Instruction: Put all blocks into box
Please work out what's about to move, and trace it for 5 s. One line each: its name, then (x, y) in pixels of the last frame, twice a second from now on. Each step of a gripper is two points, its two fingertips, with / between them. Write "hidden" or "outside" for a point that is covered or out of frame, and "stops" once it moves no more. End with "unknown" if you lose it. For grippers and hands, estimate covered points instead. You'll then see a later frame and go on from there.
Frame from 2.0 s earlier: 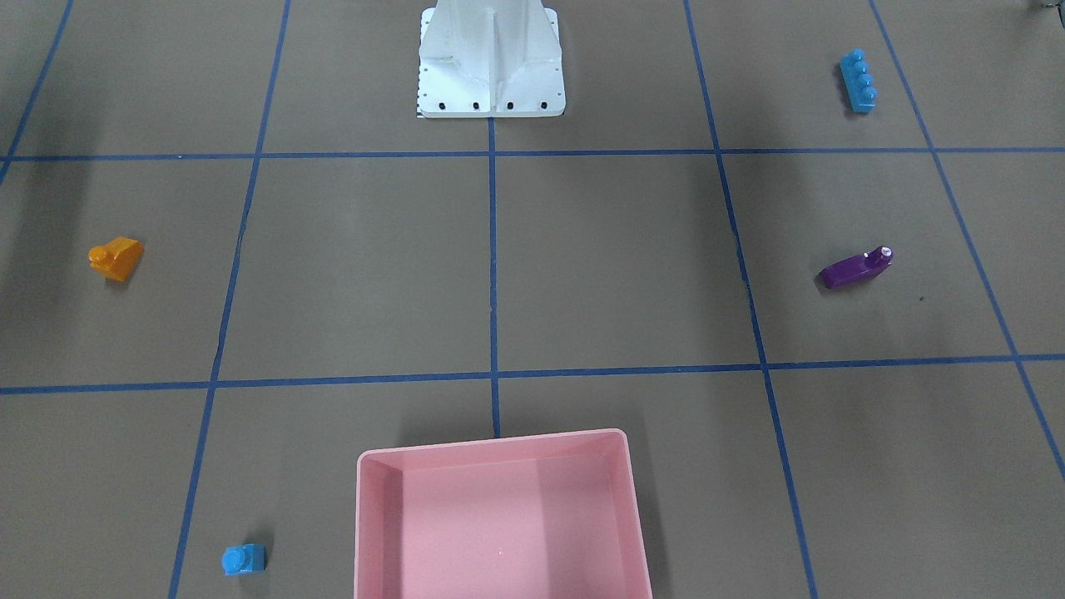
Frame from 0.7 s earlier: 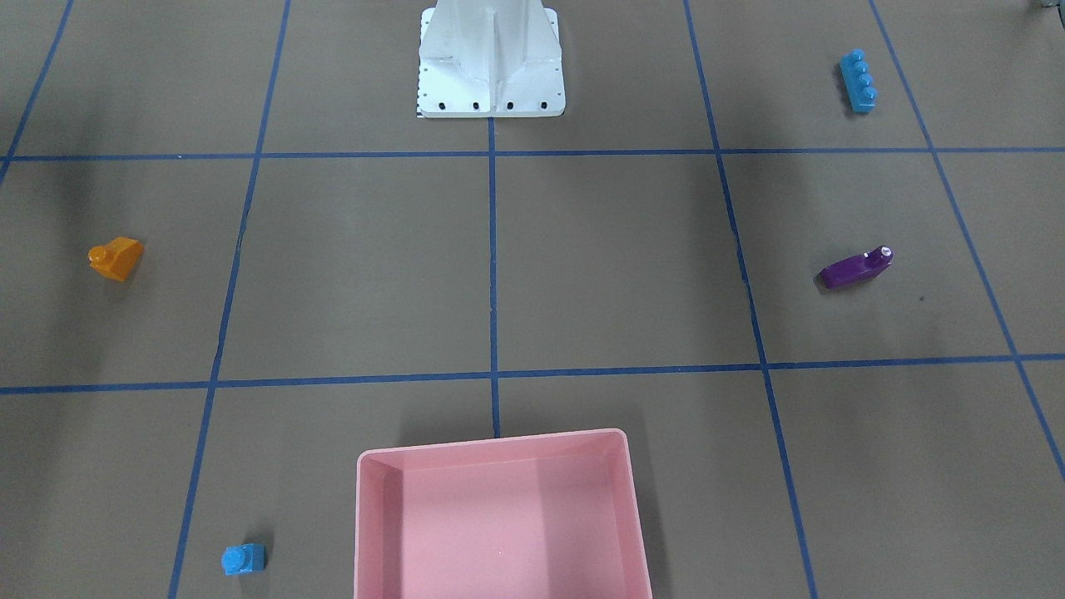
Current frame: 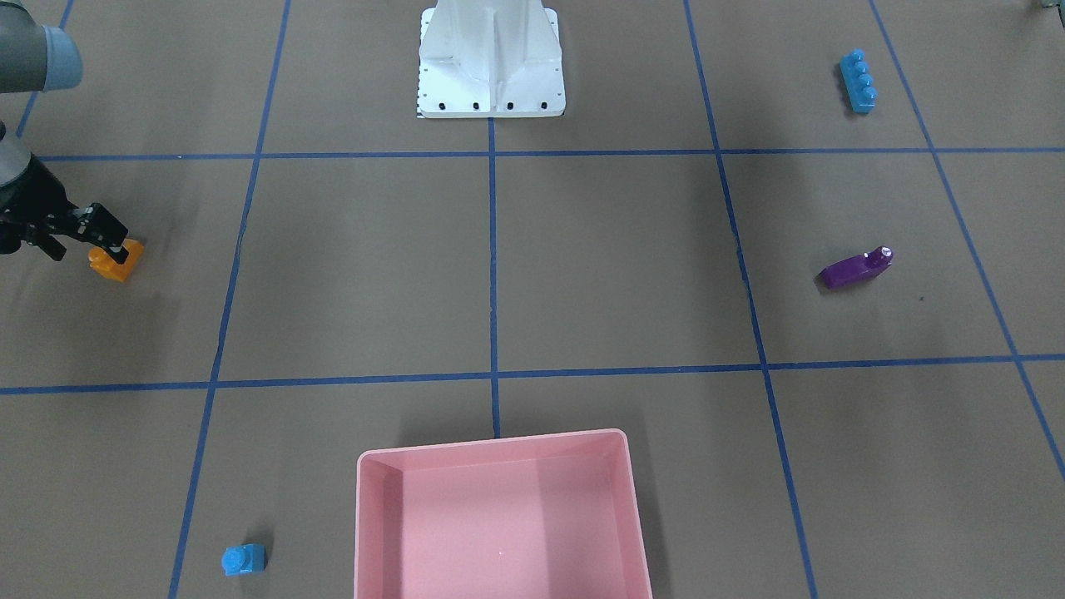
orange block: (115, 258) (119, 257) (123, 257) (131, 260) (171, 294) (227, 342) (309, 412) (383, 480) (388, 519) (392, 558) (392, 564)
robot's right gripper: (124, 261)/(66, 258) (138, 265)/(83, 262) (126, 267)/(104, 266) (139, 267)/(118, 267) (177, 303)/(155, 306) (228, 330)/(204, 335) (331, 385)/(301, 387) (403, 487)/(371, 488) (410, 550)/(379, 551) (407, 559)/(359, 561) (426, 556)/(343, 560)

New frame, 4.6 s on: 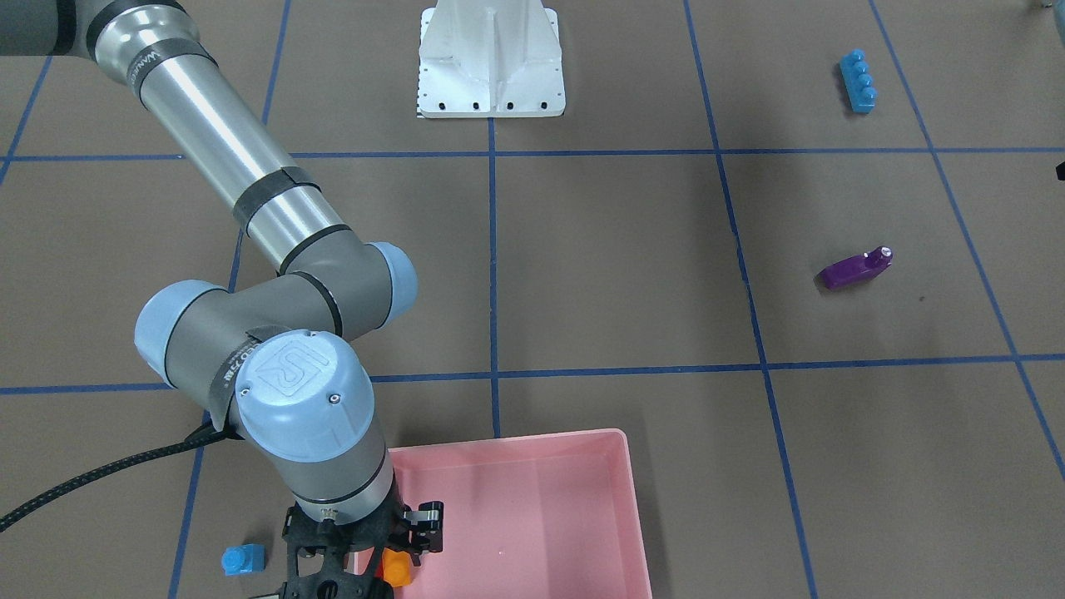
robot's left gripper: outside/(1059, 176) outside/(1059, 185) outside/(1037, 213) (994, 253)/(937, 221) (935, 259)/(885, 223) (903, 264)/(858, 227) (897, 273)/(853, 235) (896, 287)/(853, 249) (894, 287)/(854, 252) (877, 277)/(860, 264) (857, 267)/(836, 260)
robot's right gripper: (413, 558)/(350, 561) (430, 555)/(346, 560) (423, 513)/(333, 515) (336, 416)/(250, 421) (259, 324)/(179, 334) (235, 300)/(157, 310) (237, 297)/(159, 307) (244, 296)/(167, 306) (253, 294)/(177, 304) (260, 292)/(184, 303) (263, 293)/(188, 303)

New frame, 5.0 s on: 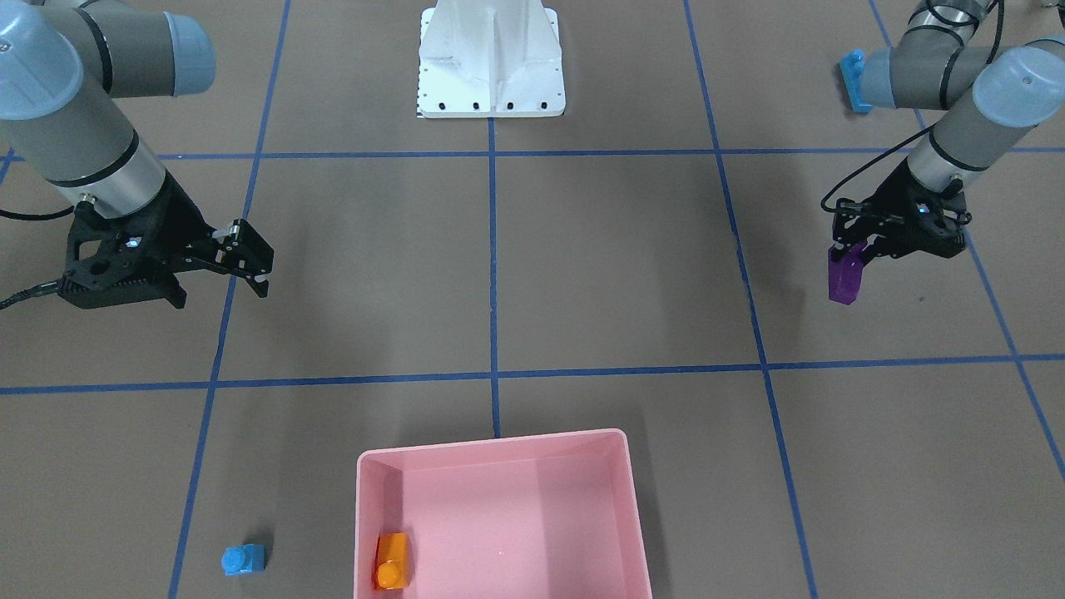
purple block: (845, 275) (750, 337) (656, 399) (572, 457) (572, 475) (572, 494) stops
robot's left gripper: (853, 267)/(832, 260) (774, 282)/(754, 280) (671, 336)/(649, 337) (573, 428)/(547, 437) (584, 471)/(558, 482) (596, 455)/(539, 472) (656, 394)/(588, 403) (757, 330)/(698, 324) (765, 320)/(706, 313) stops
robot's right gripper: (264, 293)/(188, 303) (270, 291)/(195, 305) (277, 293)/(202, 309) (277, 294)/(202, 310) (277, 294)/(203, 309) (278, 300)/(204, 315) (277, 344)/(201, 355) (281, 449)/(202, 456) (276, 528)/(198, 536) (268, 545)/(203, 551) (275, 547)/(219, 552)

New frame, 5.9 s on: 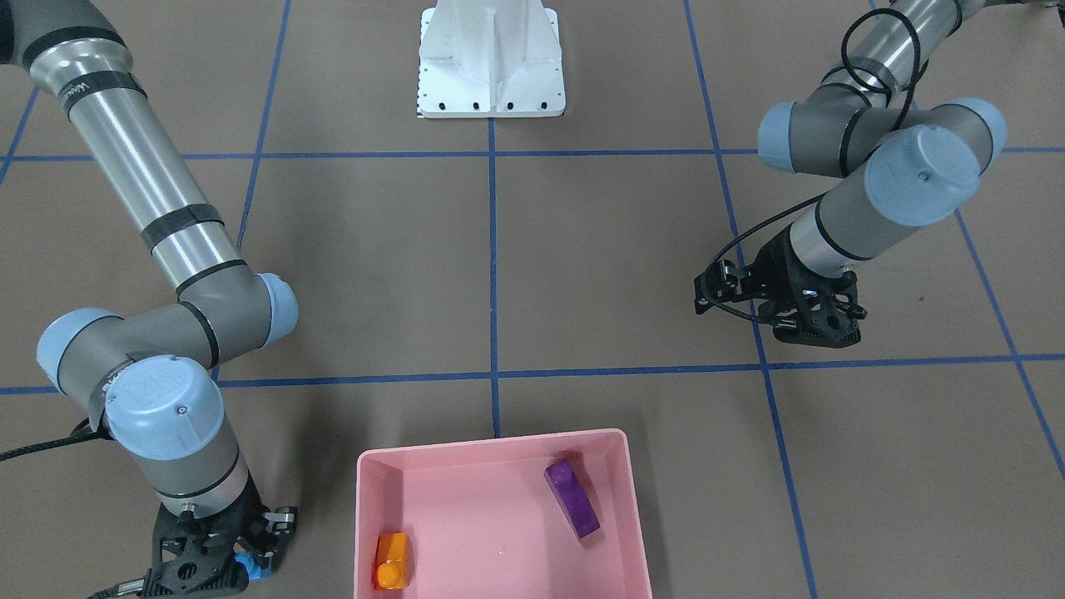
small blue block: (250, 562) (310, 561) (371, 559) (386, 540) (381, 514) (383, 498) (396, 498) stops
robot's left gripper: (757, 316)/(699, 308) (757, 316)/(699, 308) (757, 316)/(698, 308) (756, 316)/(698, 308) (755, 316)/(697, 308) (754, 316)/(696, 308) (756, 315)/(698, 307) (787, 281)/(731, 273) (865, 212)/(810, 207) (923, 164)/(869, 164) (925, 130)/(873, 129)
robot's right gripper: (263, 562)/(234, 566) outside (378, 577)/(343, 576) (417, 523)/(385, 521) (399, 511)/(369, 510) (398, 503)/(356, 503) (420, 491)/(337, 493) (363, 429)/(278, 432) (262, 325)/(181, 333) (188, 230)/(113, 238) (136, 176)/(60, 186)

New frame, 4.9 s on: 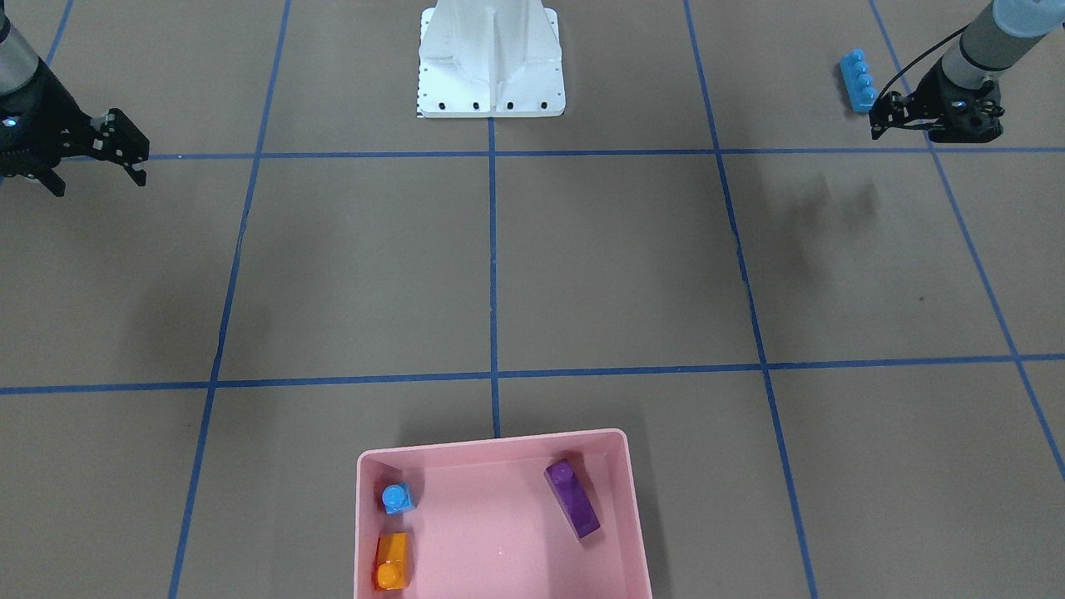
long blue block: (857, 80) (858, 80) (858, 81) (859, 81) (851, 79) (820, 74) (765, 89) (698, 133) (634, 181) (573, 268) (513, 374)
robot's left gripper: (926, 138)/(874, 137) (907, 112)/(857, 108) (896, 105)/(849, 99) (878, 100)/(844, 94) (861, 97)/(843, 93) (838, 84)/(821, 80) (764, 107)/(748, 104) (706, 150)/(689, 146) (642, 197)/(623, 195) (582, 283)/(559, 285) (530, 384)/(505, 393)
robot's right gripper: (142, 184)/(67, 193) (113, 157)/(37, 167) (99, 139)/(22, 149) (97, 139)/(20, 149) (98, 139)/(20, 150) (101, 143)/(24, 154) (109, 160)/(32, 171) (114, 170)/(37, 181) stops

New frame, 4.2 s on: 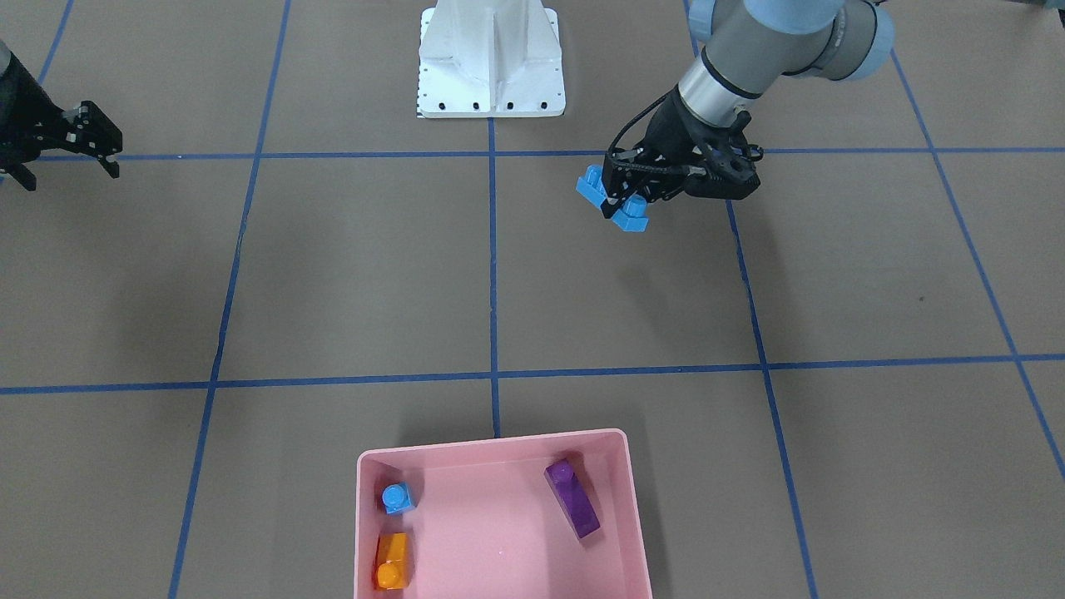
long blue block: (612, 198) (553, 304) (514, 399) (532, 464) (531, 522) (496, 542) stops
robot's left gripper: (625, 219)/(604, 218) (556, 318)/(532, 322) (534, 423)/(508, 435) (576, 494)/(551, 510) (580, 490)/(526, 521) (577, 460)/(506, 488) (670, 389)/(607, 396) (826, 311)/(761, 302) (959, 282)/(893, 259) (975, 276)/(909, 252) (972, 274)/(907, 251)
robot's right gripper: (115, 175)/(38, 186) (116, 176)/(39, 187) (116, 178)/(39, 189) (116, 178)/(39, 190) (112, 177)/(36, 191) (83, 163)/(8, 177) (43, 141)/outside (12, 113)/outside outside outside outside

